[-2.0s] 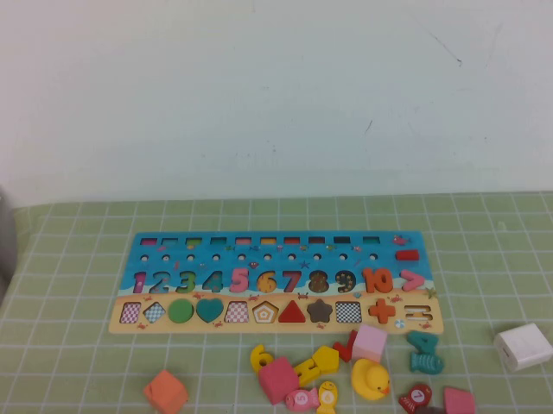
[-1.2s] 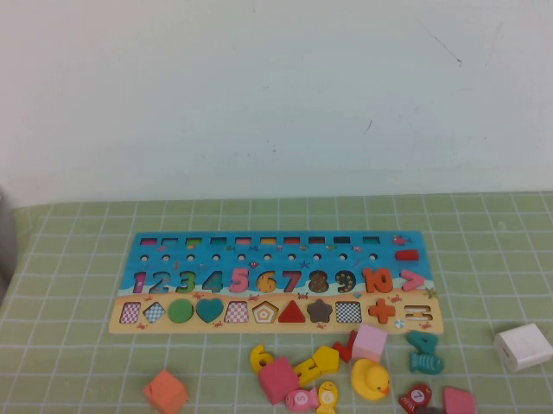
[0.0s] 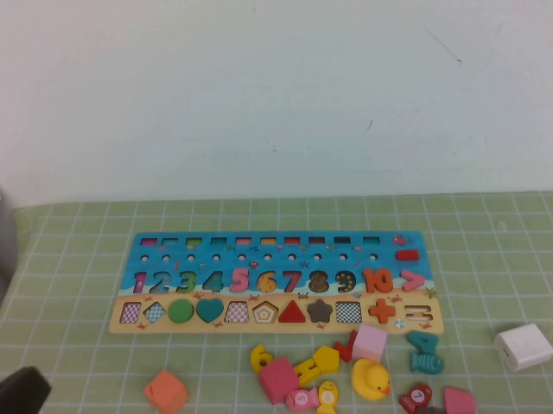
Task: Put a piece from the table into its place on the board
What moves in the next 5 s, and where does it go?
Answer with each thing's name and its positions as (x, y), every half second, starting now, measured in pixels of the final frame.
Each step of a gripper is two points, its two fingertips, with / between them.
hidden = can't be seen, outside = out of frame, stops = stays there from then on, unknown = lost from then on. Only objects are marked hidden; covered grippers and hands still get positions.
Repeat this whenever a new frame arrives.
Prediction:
dark pink cube: (278, 380) (278, 380) (278, 380) (278, 380) (278, 380) (278, 380) (278, 381) (279, 383) (284, 390) (289, 397) (291, 397)
pink fish piece: (302, 399) (302, 399) (302, 399) (302, 399) (302, 399) (302, 399) (302, 400) (304, 401) (309, 405) (315, 409) (316, 410)
robot's left gripper: (40, 381)/(40, 381) (91, 316)/(91, 316) (199, 325)/(199, 325) (226, 344)/(226, 344) (229, 346)/(244, 360) (255, 343)/(273, 362) (245, 334)/(264, 352) (242, 344)/(261, 362) (251, 362)/(272, 379) (239, 357)/(273, 384) (247, 360)/(268, 378)

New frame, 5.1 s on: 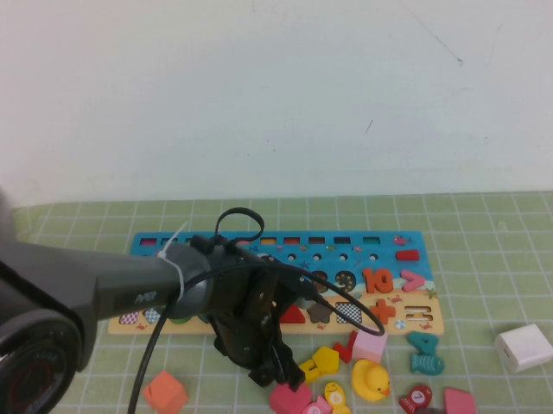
yellow number 6 piece: hidden hidden (252, 253) (259, 271) (269, 279) (272, 282) (268, 280) (267, 279) hidden hidden hidden
robot's left gripper: (248, 362)/(267, 377) (249, 293)/(264, 312) (230, 251)/(236, 271) (250, 267)/(255, 287) (257, 272)/(265, 290) (254, 277)/(264, 294) (254, 272)/(264, 289) (254, 270)/(266, 289) (252, 274)/(266, 294) (250, 267)/(265, 290) (241, 238)/(243, 240)

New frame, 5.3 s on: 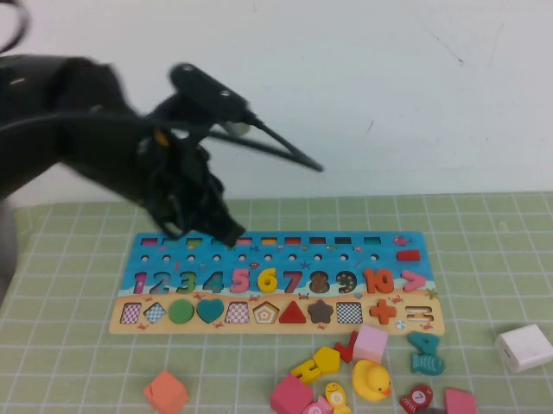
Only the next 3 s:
robot's left gripper: (216, 212)/(216, 212) (122, 310)/(122, 310) outside outside (21, 393)/(21, 393) outside outside

